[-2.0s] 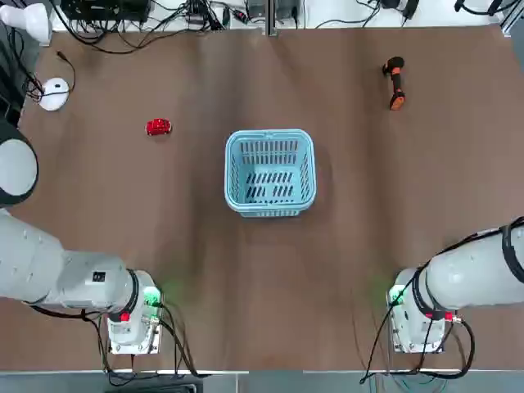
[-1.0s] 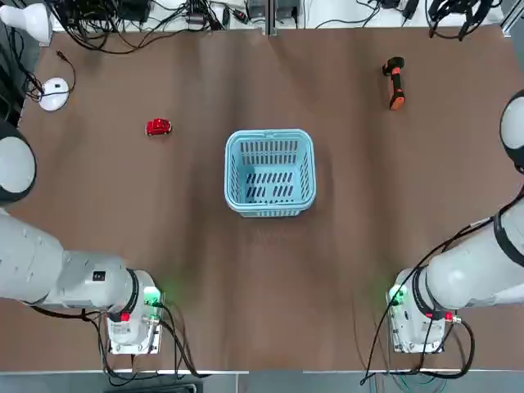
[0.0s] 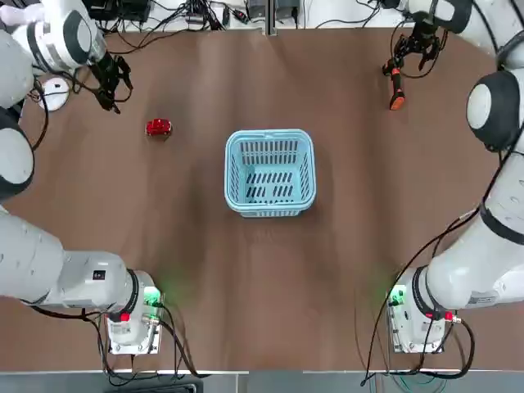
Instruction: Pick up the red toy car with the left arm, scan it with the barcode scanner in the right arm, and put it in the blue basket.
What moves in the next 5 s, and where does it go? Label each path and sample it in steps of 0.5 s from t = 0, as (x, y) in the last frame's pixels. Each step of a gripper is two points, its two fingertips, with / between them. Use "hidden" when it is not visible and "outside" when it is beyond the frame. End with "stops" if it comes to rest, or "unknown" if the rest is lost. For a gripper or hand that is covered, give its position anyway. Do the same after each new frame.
red toy car: (159, 127) (159, 127) (159, 127) (159, 127) (159, 127) (161, 115) (183, 81) (216, 70) (242, 65) (260, 69) (272, 73)
black and orange barcode scanner: (395, 82) (395, 82) (395, 82) (395, 82) (395, 82) (395, 82) (395, 82) (386, 69) (379, 60) (376, 57) (372, 56)
left gripper: (117, 112)/(132, 88) (131, 132)/(141, 108) (141, 137)/(151, 113) (148, 138)/(155, 116) (154, 138)/(159, 120) (158, 123)/(162, 107) (179, 88)/(183, 73) (212, 77)/(215, 62) (239, 72)/(241, 58) (258, 77)/(259, 63) (270, 80)/(271, 66)
right gripper: (396, 65)/(420, 70) (388, 76)/(410, 81) (386, 78)/(408, 82) (387, 81)/(404, 84) (391, 83)/(400, 84) (391, 83)/(400, 84) (391, 83)/(399, 84) (382, 67)/(391, 70) (378, 56)/(385, 62) (379, 52)/(385, 62) (377, 50)/(383, 61)

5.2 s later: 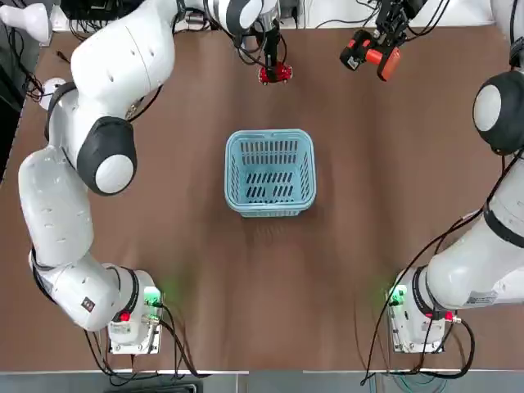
red toy car: (275, 74) (277, 75) (278, 75) (278, 75) (278, 75) (278, 75) (279, 90) (278, 131) (277, 155) (277, 173) (278, 185)
black and orange barcode scanner: (370, 55) (346, 53) (339, 49) (333, 52) (331, 59) (341, 55) (379, 45) (403, 45) (405, 50) (402, 55) (399, 64)
left gripper: (273, 81)/(273, 67) (273, 82)/(274, 68) (274, 82)/(275, 68) (275, 83)/(276, 69) (275, 83)/(276, 69) (275, 83)/(276, 69) (276, 98)/(277, 83) (274, 138)/(278, 124) (273, 161)/(278, 148) (273, 178)/(278, 166) (275, 190)/(281, 178)
right gripper: (376, 49)/(382, 61) (354, 47)/(359, 59) (347, 43)/(353, 55) (340, 47)/(346, 58) (338, 53)/(344, 64) (349, 49)/(354, 60) (383, 40)/(390, 50) (402, 42)/(410, 47) (402, 48)/(410, 52) (398, 56)/(406, 58) (394, 65)/(403, 67)

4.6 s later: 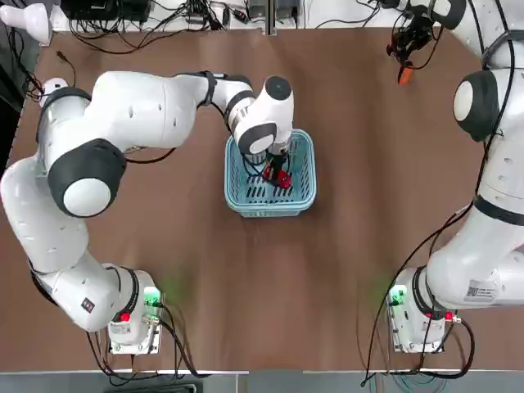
red toy car: (277, 177) (278, 188) (279, 189) stops
black and orange barcode scanner: (401, 56) (398, 66) (399, 69) stops
left gripper: (273, 182)/(278, 170) (275, 192)/(282, 180) (275, 192)/(282, 182) (276, 194)/(283, 183) (275, 196)/(285, 182) (274, 197)/(287, 181) (259, 170)/(273, 152) (240, 135)/(256, 116) (221, 101)/(238, 79) (166, 74)/(189, 57) (112, 48)/(141, 34)
right gripper: (397, 57)/(405, 60) (394, 66)/(402, 69) (395, 70)/(404, 71) (395, 71)/(404, 73) (395, 72)/(404, 74) (394, 73)/(404, 74) (398, 57)/(412, 57) (403, 37)/(423, 34) (408, 16)/(434, 12) outside outside

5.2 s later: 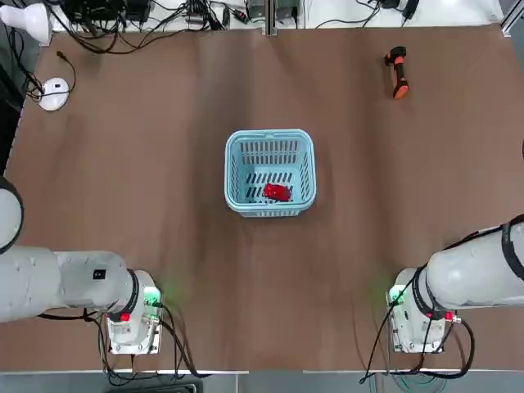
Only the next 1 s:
left gripper: (90, 38)/(121, 25) (84, 25)/(114, 19) (84, 24)/(114, 17)

